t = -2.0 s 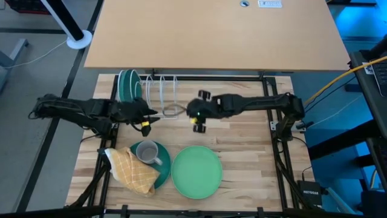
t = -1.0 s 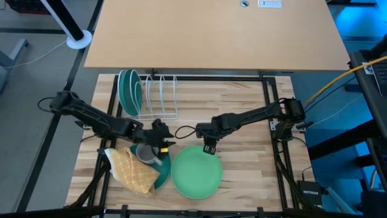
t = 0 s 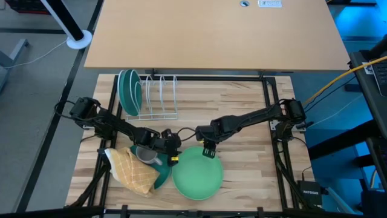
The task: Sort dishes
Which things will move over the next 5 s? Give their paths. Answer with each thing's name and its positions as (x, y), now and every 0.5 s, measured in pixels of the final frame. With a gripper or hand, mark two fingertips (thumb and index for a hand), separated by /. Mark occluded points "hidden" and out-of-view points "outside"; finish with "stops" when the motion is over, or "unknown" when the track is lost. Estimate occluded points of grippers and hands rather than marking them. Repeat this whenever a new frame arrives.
light green plate: (197, 173) (198, 173) (199, 173) (199, 173) (199, 173) (190, 180) (193, 174) (186, 138) (170, 102) (155, 81) (143, 67)
robot's left gripper: (180, 148)/(182, 153) (181, 149)/(183, 154) (181, 150)/(182, 155) (181, 152)/(182, 157) (182, 154)/(184, 158) (183, 156)/(183, 157) (187, 148)/(187, 149) (173, 115)/(173, 115) (140, 81)/(140, 81) (122, 69)/(122, 69) (114, 62)/(114, 62)
robot's right gripper: (206, 146)/(208, 140) (206, 144)/(208, 139) (206, 144)/(208, 138) (206, 144)/(208, 138) (206, 144)/(208, 138) (203, 139)/(205, 134) (204, 127)/(205, 121) (212, 94)/(215, 87) (209, 77)/(213, 69) (181, 70)/(183, 63) (171, 68)/(172, 62)

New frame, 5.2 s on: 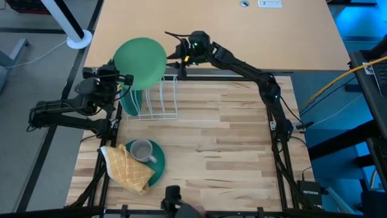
light green plate: (140, 64) (140, 63) (141, 65) (138, 63) (133, 58) (138, 59) (142, 61) (143, 61) (145, 62) (148, 66) (148, 65)
human hand: outside outside outside (186, 182)/(188, 171) (188, 180)/(190, 170) outside outside outside outside (170, 194)/(167, 183) (170, 193)/(168, 183)
robot's left gripper: (111, 59)/(111, 59) (112, 59)/(112, 59) (114, 60)/(114, 60) (110, 58)/(110, 58) (105, 55)/(105, 55) (111, 55)/(111, 55) (118, 56)/(118, 56) (117, 55)/(117, 55) (121, 58)/(121, 58) (126, 62)/(126, 62) (127, 63)/(127, 63)
robot's right gripper: (167, 64)/(167, 58) (166, 53)/(167, 47) (163, 50)/(165, 44) (171, 32)/(174, 26) (175, 54)/(176, 48) (176, 68)/(175, 63) (167, 59)/(167, 54) (165, 50)/(166, 44) (164, 49)/(165, 43) (160, 55)/(160, 49) (159, 56)/(159, 52)

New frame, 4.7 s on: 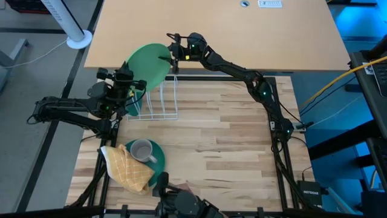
light green plate: (148, 67) (148, 64) (147, 63) (149, 67) (150, 70) (152, 70) (152, 70) (152, 72) (152, 74) (152, 76) (151, 79)
human hand: (170, 194)/(167, 183) (170, 193)/(168, 183) (169, 193)/(168, 184) (169, 194)/(166, 186) (168, 195)/(164, 188) (167, 194)/(163, 188) (166, 194)/(163, 188) (166, 194)/(162, 188) stops
robot's left gripper: (127, 63)/(127, 63) (127, 63)/(128, 63) (127, 62)/(130, 64) (130, 67)/(134, 68) (140, 77)/(143, 78) (141, 76)/(144, 77) (140, 75)/(143, 77) (140, 75)/(143, 77) (141, 77)/(144, 79) (143, 82)/(146, 84) (143, 83)/(149, 86)
robot's right gripper: (158, 57)/(159, 51) (159, 53)/(159, 51) (157, 50)/(158, 49) (157, 55)/(157, 54) (158, 60)/(158, 59) (157, 57)/(157, 55) (156, 54)/(156, 53) (156, 55)/(156, 54) (154, 58)/(154, 56) (154, 61)/(154, 59) (154, 64)/(154, 63)

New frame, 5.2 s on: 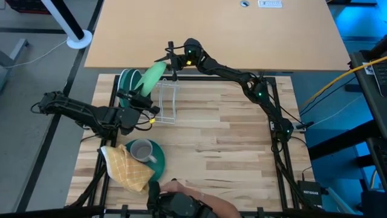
light green plate: (151, 79) (150, 84) (150, 86) (149, 89) (147, 92) stops
human hand: (164, 193)/(160, 188) (166, 194)/(161, 187) (166, 196)/(161, 190) (161, 204)/(157, 197) (160, 210)/(155, 203) (167, 214)/(161, 206) (173, 216)/(168, 208) outside outside outside outside
robot's left gripper: (143, 83)/(150, 87) (144, 85)/(152, 89) (143, 84)/(151, 89) (143, 84)/(151, 89) (143, 84)/(151, 89) (142, 84)/(150, 88) (136, 82)/(144, 86) (132, 85)/(140, 91) (145, 118)/(147, 127) (144, 130)/(145, 139) (140, 142)/(139, 151)
robot's right gripper: (154, 64)/(154, 62) (156, 68)/(155, 65) (155, 69)/(155, 66) (153, 76)/(152, 74) (150, 80)/(149, 74) (157, 74)/(157, 68) (163, 70)/(163, 63) (172, 74)/(172, 67) (177, 107)/(176, 101) (171, 147)/(170, 140) (154, 161)/(158, 154)

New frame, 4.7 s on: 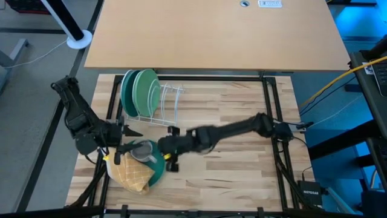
gray mug: (142, 151) (141, 150) (140, 150) (140, 150) (140, 150) (138, 150) (138, 148) (151, 139) (170, 128) (193, 113) (215, 94)
robot's left gripper: (143, 136)/(142, 145) (139, 145)/(137, 154) (135, 150)/(132, 159) (135, 151)/(132, 160) (135, 150)/(132, 160) (135, 151)/(132, 160) (135, 150)/(132, 160) (132, 142)/(129, 151) (131, 138)/(128, 147) (133, 133)/(131, 142) (135, 130)/(133, 139)
robot's right gripper: (161, 154)/(161, 147) (152, 165)/(155, 159) (152, 157)/(156, 151) (153, 160)/(157, 155) (151, 156)/(155, 151) (149, 153)/(150, 151) (147, 150)/(148, 149) (158, 140)/(159, 139) (183, 132)/(184, 131) (199, 118)/(199, 116) (225, 95)/(226, 93)

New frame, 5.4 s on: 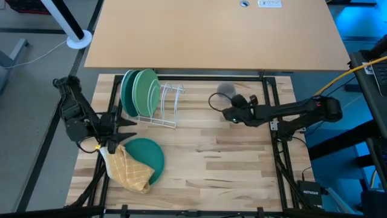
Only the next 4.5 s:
gray mug: (226, 94) (228, 97) (229, 98) (230, 99) stops
robot's left gripper: (137, 124)/(137, 133) (139, 120)/(139, 128) (140, 121)/(141, 130) (140, 121)/(141, 130) (140, 143)/(137, 152) (137, 163)/(135, 171) (132, 173)/(128, 181) (132, 174)/(128, 182) (139, 170)/(137, 176) (140, 172)/(140, 172)
robot's right gripper: (233, 99)/(235, 98) (234, 103)/(236, 103) (234, 106)/(236, 105) (230, 113)/(233, 111) (229, 113)/(232, 111) (228, 113)/(231, 110) (227, 115)/(231, 112) (229, 116)/(233, 114) stops

